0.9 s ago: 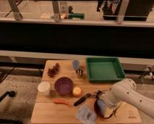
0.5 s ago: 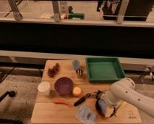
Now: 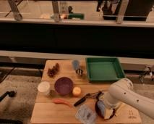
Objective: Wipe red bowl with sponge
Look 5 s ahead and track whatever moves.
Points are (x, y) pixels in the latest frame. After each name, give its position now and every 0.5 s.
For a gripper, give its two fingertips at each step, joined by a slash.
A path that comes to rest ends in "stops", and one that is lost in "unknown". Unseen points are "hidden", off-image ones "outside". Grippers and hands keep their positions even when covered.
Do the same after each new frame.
blue sponge: (102, 108) (102, 109) (102, 109) (101, 110) (101, 110) (102, 111) (102, 109) (103, 107) (103, 106) (103, 103) (100, 98)
robot's right gripper: (102, 109)/(102, 108) (102, 109)/(102, 108) (102, 109)/(101, 108) (101, 110)/(101, 109) (101, 112)/(100, 111) (101, 113)/(101, 111) (103, 110)/(102, 109) (103, 108)/(103, 107) (103, 107)/(103, 106) (103, 104)/(103, 103) (100, 99)/(100, 98)

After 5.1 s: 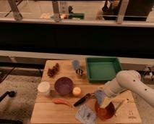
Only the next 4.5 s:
blue sponge: (100, 97) (94, 93) (89, 89) (86, 87) (85, 87) (85, 87) (85, 87) (84, 84) (84, 87) (85, 87)
robot's right gripper: (99, 98)/(99, 97) (93, 93)/(92, 92) (88, 90)/(88, 89) (85, 88)/(85, 87) (85, 88)/(84, 87) (85, 90)/(84, 85) (86, 95)/(83, 80) (85, 94)/(83, 78) (85, 94)/(83, 78) (86, 94)/(84, 78)

